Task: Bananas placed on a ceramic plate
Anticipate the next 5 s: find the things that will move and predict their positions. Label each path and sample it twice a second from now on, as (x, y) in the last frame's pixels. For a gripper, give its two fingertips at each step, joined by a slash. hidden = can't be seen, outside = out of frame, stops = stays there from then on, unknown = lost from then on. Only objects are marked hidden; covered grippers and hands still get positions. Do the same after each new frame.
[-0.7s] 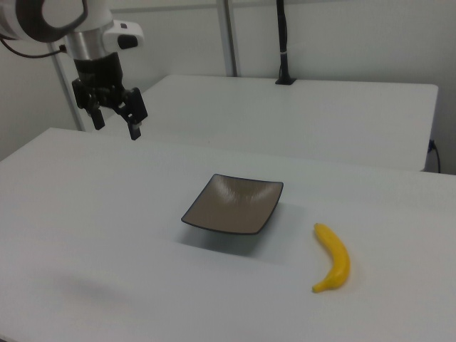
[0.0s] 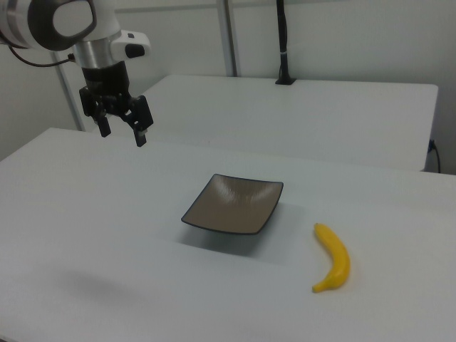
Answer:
yellow banana: (338, 259) (338, 259) (338, 259) (338, 259) (338, 259) (338, 259) (338, 259) (337, 259) (337, 259) (324, 235) (309, 207)
gripper: (141, 145)/(109, 137) (183, 156)/(145, 152) (249, 168)/(207, 165) (299, 179)/(256, 174) (327, 208)/(286, 203) (346, 224)/(305, 220) (352, 232)/(312, 228) (351, 249)/(312, 245) (352, 257)/(321, 256) (344, 259)/(330, 259) (348, 239)/(333, 239)

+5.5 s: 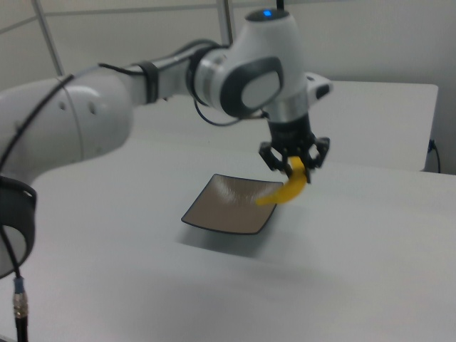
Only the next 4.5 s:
yellow banana: (294, 179) (254, 163) (223, 152) (229, 168) (235, 184) (240, 197) (240, 203) (240, 206) stops
gripper: (311, 183)/(296, 184) (259, 151)/(244, 152) (236, 153)/(223, 153) (248, 169)/(236, 168) (256, 186)/(244, 185) (252, 199)/(241, 196) (252, 207)/(240, 204) (260, 204)/(231, 198) (233, 169)/(201, 163) (171, 140)/(138, 133)

